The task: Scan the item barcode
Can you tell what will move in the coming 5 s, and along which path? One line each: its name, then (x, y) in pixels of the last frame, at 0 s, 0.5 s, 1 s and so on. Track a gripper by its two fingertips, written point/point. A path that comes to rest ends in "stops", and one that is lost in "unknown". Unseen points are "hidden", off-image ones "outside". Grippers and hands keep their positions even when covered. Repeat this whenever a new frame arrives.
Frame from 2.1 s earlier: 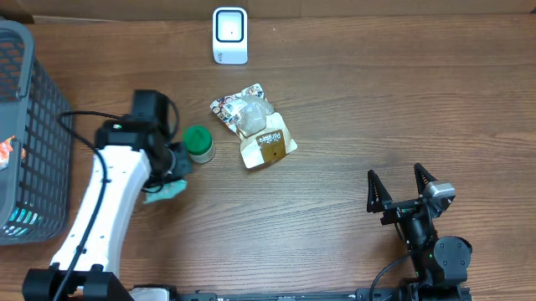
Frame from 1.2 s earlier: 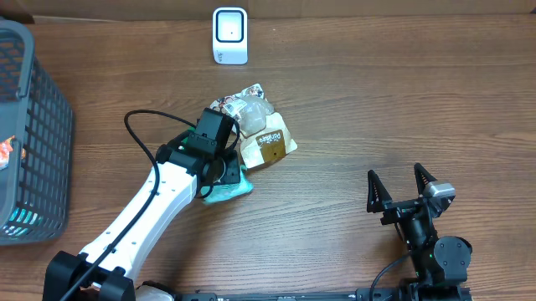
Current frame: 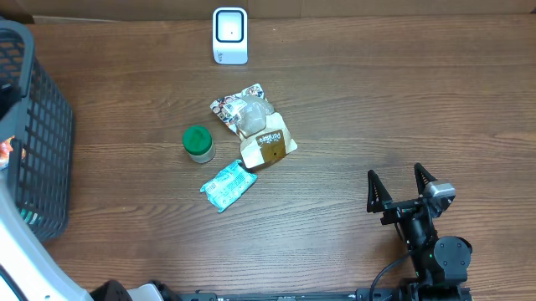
robot's left gripper: outside outside outside outside/(11, 121) outside/(22, 127) (10, 157)/(36, 142) (14, 154)/(19, 151) (17, 154)/(18, 154) outside (54, 83)/(54, 83) (218, 124)/(219, 124)

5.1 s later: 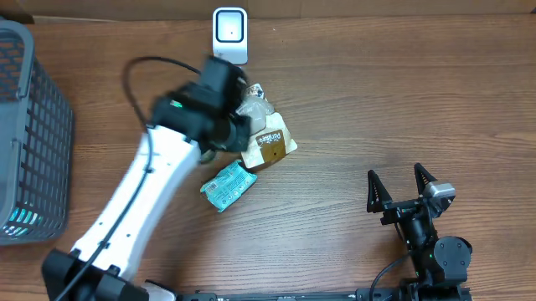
robot's left gripper: (237, 138)/(237, 138) (286, 169)/(286, 169) (276, 176)/(291, 181) (245, 103)/(266, 107) (17, 103)/(40, 85) outside outside/(19, 185) (12, 219)/(31, 196) (25, 218)/(30, 212) outside outside

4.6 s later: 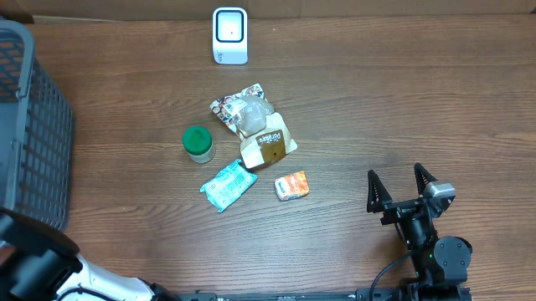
robot's left gripper: outside (14, 70)/(14, 70) (207, 90)/(207, 90) (296, 127)/(296, 127) (317, 137)/(318, 138) (303, 129)/(321, 135) (186, 82)/(226, 83) (84, 96)/(135, 86) (80, 96)/(129, 87) stops

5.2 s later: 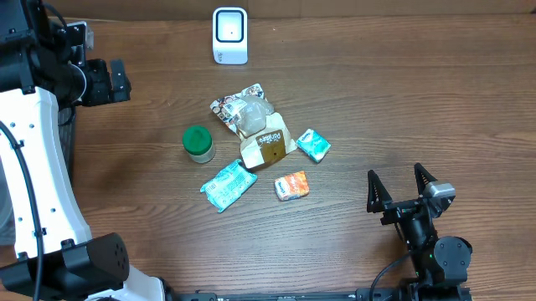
robot's right gripper: (370, 176)/(411, 167) (370, 176)/(411, 167) (360, 184)/(399, 169) (368, 166)/(409, 150) (360, 136)/(399, 135) (346, 123)/(377, 128) (343, 117)/(367, 118) (332, 119)/(352, 119) (327, 130)/(346, 130) (322, 138)/(340, 137) (314, 148)/(325, 146)

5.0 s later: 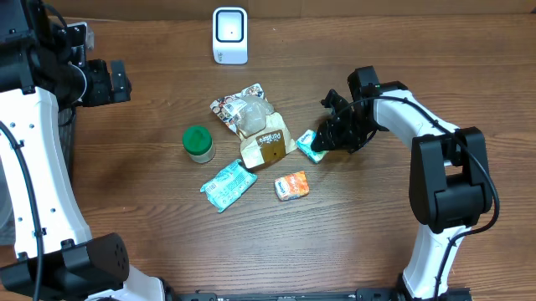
teal tissue pack: (312, 146) (310, 150) (304, 136) (299, 110) (298, 103) (297, 96) (297, 95) (297, 97) (300, 103) (319, 74) hidden
robot's right gripper: (314, 148)/(325, 146) (317, 152)/(317, 152) (310, 135)/(310, 135) (308, 118)/(308, 118) (306, 114)/(306, 114) (305, 106)/(305, 106) (305, 105)/(305, 105) (305, 105)/(305, 105) (306, 126)/(306, 126) (328, 56)/(328, 56) outside

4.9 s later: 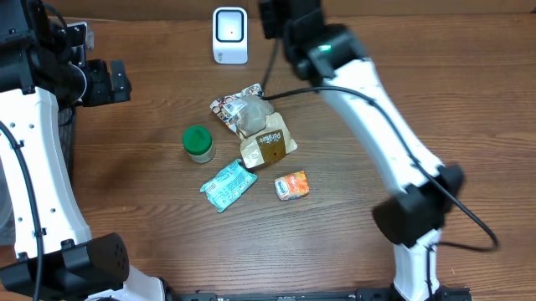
teal tissue pack: hidden hidden hidden hidden hidden hidden (265, 2) (375, 60) (389, 118) (387, 145) (385, 157)
robot's right gripper: outside (245, 2)/(245, 2) (226, 24)/(226, 24) (227, 23)/(227, 23) (226, 26)/(226, 25) (235, 7)/(235, 7) (287, 5)/(287, 5) (385, 76)/(385, 76) (396, 129)/(396, 129) (391, 126)/(406, 133) (356, 122)/(376, 124)

